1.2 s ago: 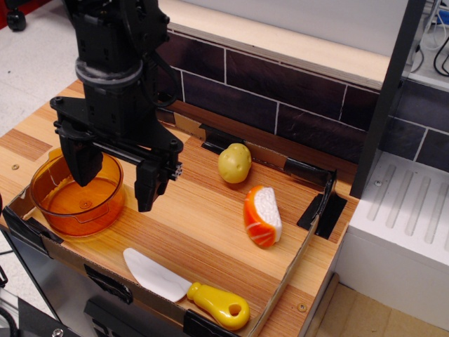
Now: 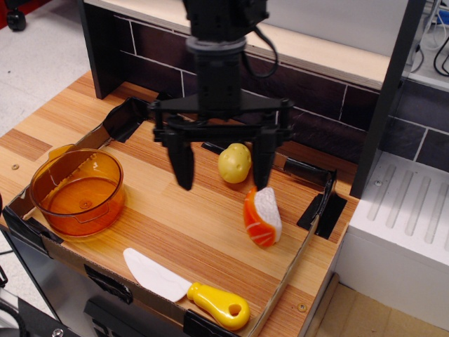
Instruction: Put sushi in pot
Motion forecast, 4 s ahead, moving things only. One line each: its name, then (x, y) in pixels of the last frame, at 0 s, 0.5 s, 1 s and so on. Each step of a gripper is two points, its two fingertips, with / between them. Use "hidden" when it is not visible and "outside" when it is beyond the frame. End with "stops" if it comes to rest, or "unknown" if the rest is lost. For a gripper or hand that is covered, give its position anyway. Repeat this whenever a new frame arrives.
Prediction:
orange and white salmon sushi: (262, 216) (262, 216) (262, 216) (263, 217) (252, 198) (163, 167) (79, 160) (69, 172) (76, 183)
black robot gripper: (187, 189)/(260, 190) (219, 200)/(286, 192) (229, 214)/(290, 208) (233, 224)/(286, 219) (225, 209)/(274, 201) (136, 178)/(186, 168) (54, 168)/(102, 161) (45, 179)/(90, 175) (53, 189)/(98, 187)

